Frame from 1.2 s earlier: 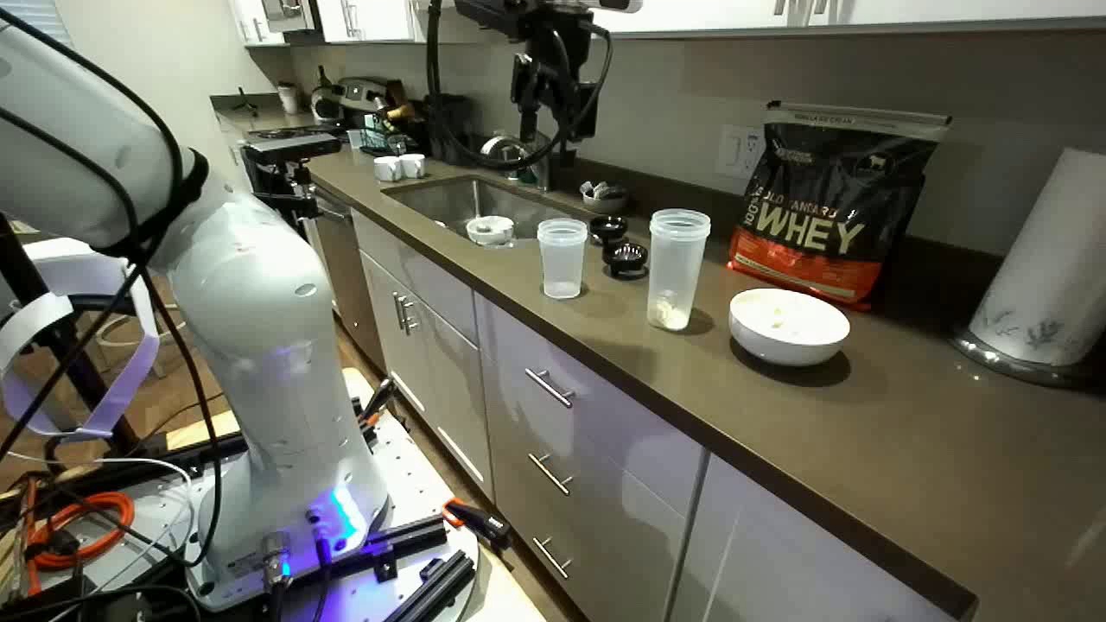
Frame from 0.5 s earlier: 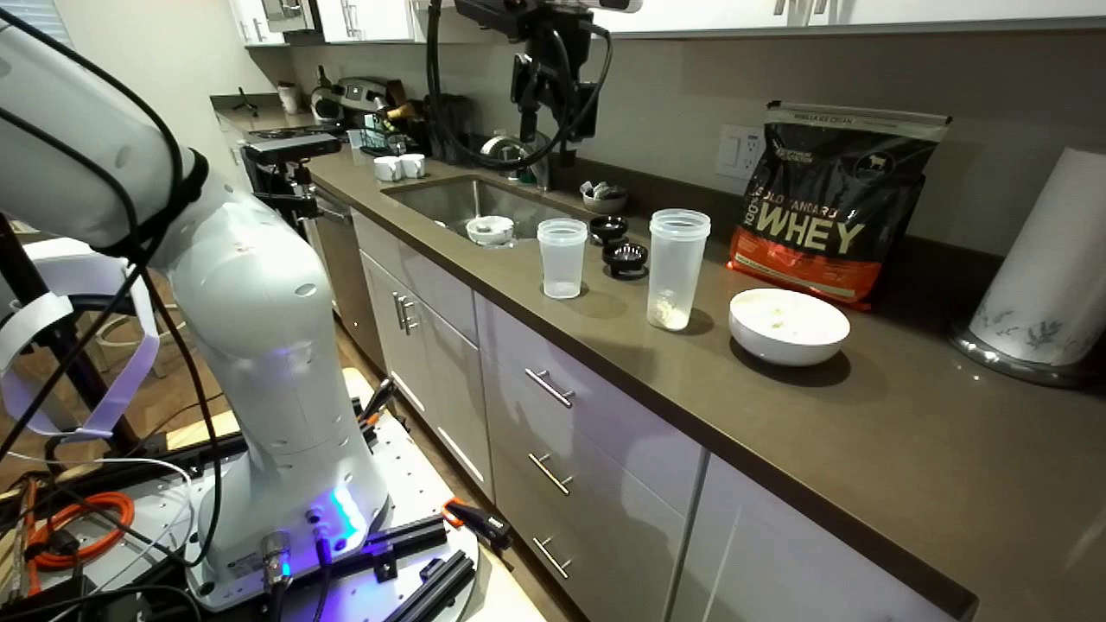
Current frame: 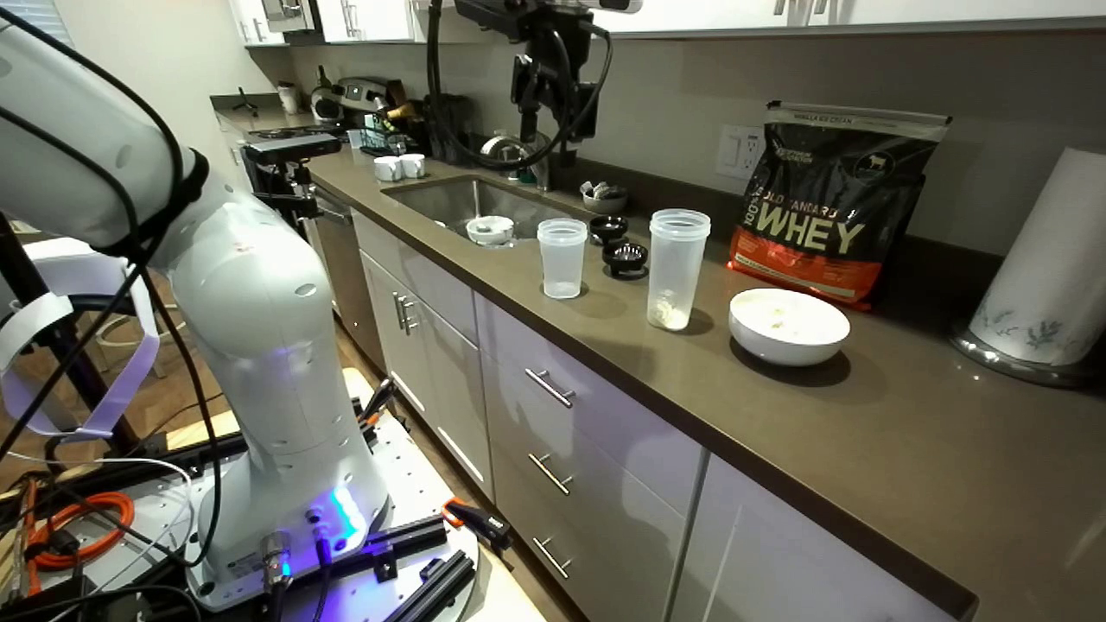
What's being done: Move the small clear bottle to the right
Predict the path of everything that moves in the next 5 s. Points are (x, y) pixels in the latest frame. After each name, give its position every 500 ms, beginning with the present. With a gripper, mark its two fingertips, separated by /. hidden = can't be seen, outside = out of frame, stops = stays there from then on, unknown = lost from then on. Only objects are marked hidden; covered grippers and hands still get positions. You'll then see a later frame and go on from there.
gripper: (565, 168)/(530, 144) (590, 184)/(554, 164) (582, 203)/(546, 186) (555, 210)/(519, 197) (552, 219)/(515, 206) (541, 220)/(503, 209) (555, 228)/(517, 217) (552, 232)/(532, 226) (543, 230)/(541, 229) (546, 228)/(544, 227) (558, 227)/(556, 227)

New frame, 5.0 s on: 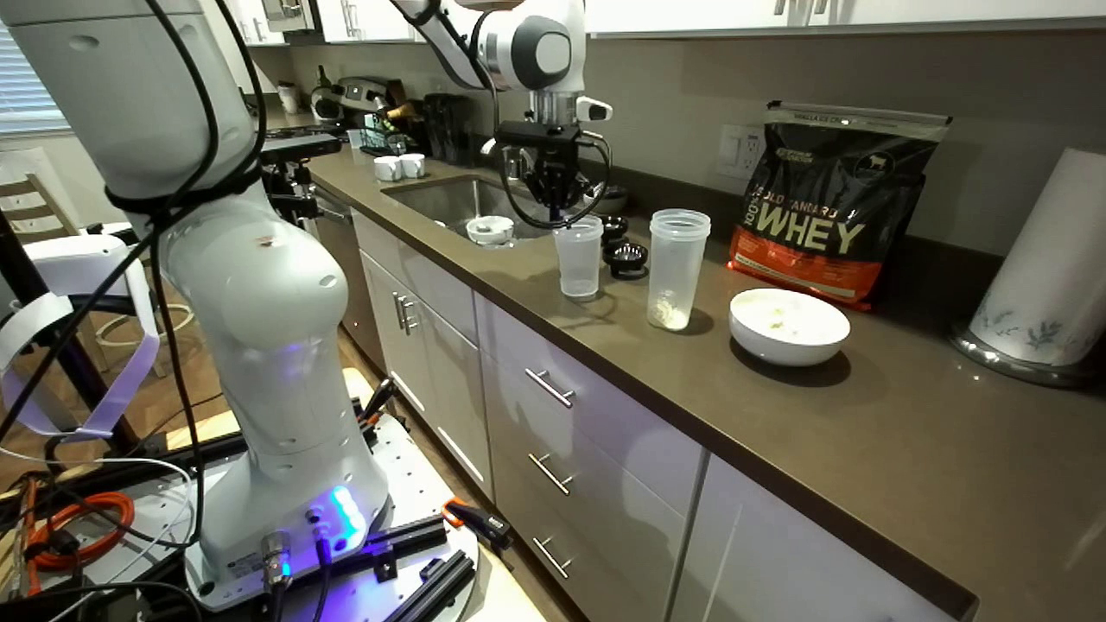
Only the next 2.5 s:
small clear plastic bottle: (579, 254) (597, 260) (610, 266) stops
gripper: (558, 227)/(556, 227) (577, 232)/(574, 232) (590, 236)/(587, 236) (595, 238)/(584, 235) (605, 231)/(574, 225) (608, 211)/(565, 204)

